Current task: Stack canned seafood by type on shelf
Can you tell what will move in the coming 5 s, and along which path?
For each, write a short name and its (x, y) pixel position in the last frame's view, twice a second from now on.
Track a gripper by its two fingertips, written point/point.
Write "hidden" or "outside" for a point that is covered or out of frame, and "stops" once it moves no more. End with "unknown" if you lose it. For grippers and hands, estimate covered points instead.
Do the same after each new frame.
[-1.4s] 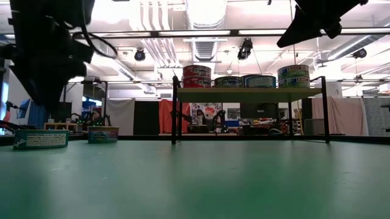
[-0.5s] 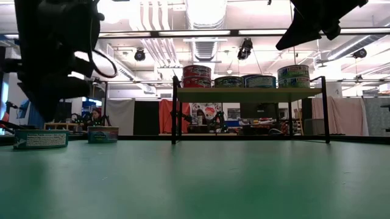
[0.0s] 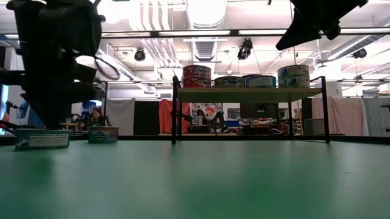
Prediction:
teal tuna can: (42, 139) (49, 139) (56, 140) (64, 140) (76, 141) (102, 142) (113, 142) stops
robot's left gripper: (50, 132)/(50, 132) (86, 122)/(86, 122) (54, 124)/(54, 124) (63, 129)/(63, 129) (71, 135)/(71, 135) (119, 128)/(119, 128) (137, 97)/(137, 97) (129, 63)/(129, 63) (93, 101)/(93, 101) (75, 120)/(81, 109) (79, 136)/(90, 121)
robot's right gripper: (278, 49)/(278, 49) (278, 49)/(278, 49) (278, 49)/(278, 49) (278, 50)/(278, 50) (279, 48)/(279, 48) (284, 47)/(284, 47) (285, 59)/(285, 59) (268, 61)/(268, 61) (224, 88)/(224, 88) (194, 99)/(199, 103) (194, 100)/(207, 113)

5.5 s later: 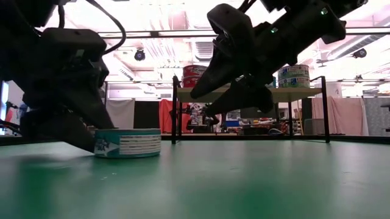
teal tuna can: (127, 143) (154, 144) (161, 144) (161, 141) (170, 133) (179, 125) (178, 120) (172, 121) (180, 121) (186, 122) (194, 122)
robot's left gripper: (94, 151)/(106, 135) (121, 154)/(131, 134) (131, 144)/(141, 122) (140, 131)/(148, 106) (149, 107)/(156, 78) (149, 72)/(152, 39) (159, 61)/(155, 32) (155, 103)/(153, 86) (156, 104)/(154, 91) (167, 99)/(164, 92) (172, 94)/(168, 85)
robot's right gripper: (193, 97)/(206, 112) (183, 113)/(196, 129) (184, 132)/(198, 147) (178, 139)/(191, 154) (178, 138)/(184, 146) (189, 152)/(190, 152) (198, 140)/(198, 140) (212, 96)/(212, 96) (227, 87)/(217, 81) (217, 93)/(197, 87) (213, 101)/(192, 97)

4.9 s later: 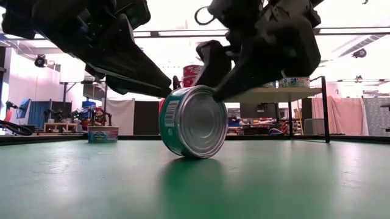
teal tuna can: (193, 122) (199, 122) (210, 100) (222, 29) (222, 31) (222, 33) (222, 37) (222, 47) (221, 59) (223, 69) (223, 71)
robot's left gripper: (172, 94)/(168, 85) (174, 93)/(172, 85) (177, 81)/(176, 74) (176, 48)/(176, 43) (158, 41)/(164, 48) (150, 21)/(146, 21) (128, 5)/(126, 2) (128, 23)/(130, 22) (129, 24)/(132, 24) stops
robot's right gripper: (213, 93)/(192, 90) (213, 107)/(195, 104) (220, 89)/(209, 87) (229, 26)/(225, 21) (233, 38)/(232, 30) (227, 29)/(228, 24) (223, 34)/(224, 29) (222, 44)/(223, 39) (222, 56)/(223, 51) (224, 67)/(224, 62) (223, 68)/(224, 63)

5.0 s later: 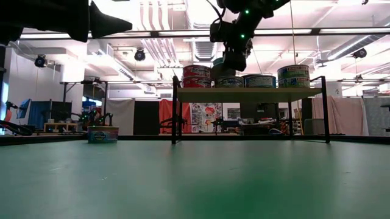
teal tuna can: (223, 71) (223, 71) (224, 72) (225, 72) (225, 72) (226, 73) (226, 73) (226, 74) (226, 75) (226, 76) (226, 78)

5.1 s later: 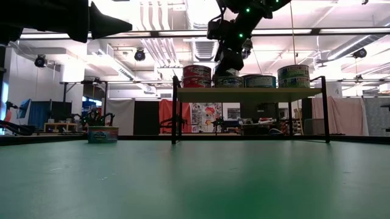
robot's left gripper: (130, 26)/(132, 26) (130, 26)/(132, 26) (130, 26)/(132, 26) (131, 21)/(134, 20) (131, 45)/(133, 39) (138, 39)/(140, 30) (128, 65)/(134, 60) (108, 69)/(110, 68) (110, 71)/(111, 71) (113, 92)/(113, 93) (109, 115)/(109, 115)
robot's right gripper: (216, 73)/(216, 61) (215, 68)/(217, 58) (224, 47)/(228, 45) (237, 41)/(237, 41) (255, 54)/(255, 54) (275, 67)/(275, 67) (287, 61)/(287, 61) (296, 52)/(296, 52) (298, 32)/(298, 33) (301, 27)/(300, 28) (300, 27)/(300, 27)

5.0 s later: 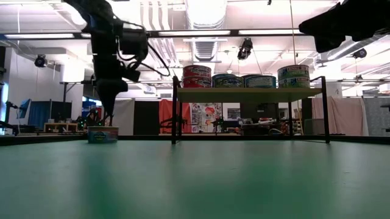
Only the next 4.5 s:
blue Wild Planet can: (103, 134) (103, 134) (103, 134) (105, 135) (109, 136) (113, 137) (118, 138) (139, 139) stops
robot's left gripper: (109, 115)/(109, 115) (109, 118)/(109, 118) (103, 128)/(103, 128) (103, 131)/(103, 131) (105, 133)/(105, 133) (92, 133)/(92, 133) (106, 127)/(106, 127) (141, 122)/(141, 122) (136, 98)/(136, 98) (123, 94)/(123, 93)
robot's right gripper: (300, 27)/(300, 27) (300, 29)/(300, 29) (300, 29)/(300, 29) (300, 29)/(300, 29) (300, 29)/(300, 29) (300, 28)/(300, 28) (294, 32)/(294, 33) (279, 21)/(279, 22) (248, 43)/(247, 43) (225, 81)/(225, 81)

